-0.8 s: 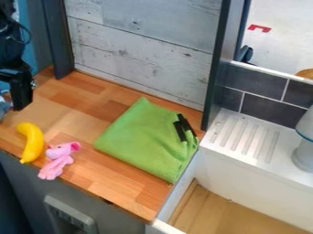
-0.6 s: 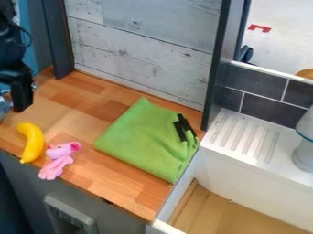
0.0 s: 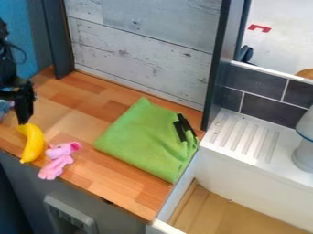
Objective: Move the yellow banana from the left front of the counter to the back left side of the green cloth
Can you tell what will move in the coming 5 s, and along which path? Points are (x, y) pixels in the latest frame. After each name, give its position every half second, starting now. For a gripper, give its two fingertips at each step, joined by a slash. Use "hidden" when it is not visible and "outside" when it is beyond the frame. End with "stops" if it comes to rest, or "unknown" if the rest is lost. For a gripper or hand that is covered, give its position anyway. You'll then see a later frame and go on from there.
yellow banana: (33, 142) (33, 142) (33, 142) (32, 142) (31, 143) (28, 133) (46, 96) (71, 102) (89, 106) (96, 108) (102, 109)
black robot gripper: (0, 120)/(23, 124) (0, 123)/(30, 126) (10, 129)/(43, 130) (14, 139)/(48, 139) (16, 146)/(46, 146) (20, 132)/(44, 136) (42, 94)/(63, 99) (67, 101)/(86, 105) (84, 105)/(103, 108) (86, 105)/(108, 106) (89, 106)/(114, 104)

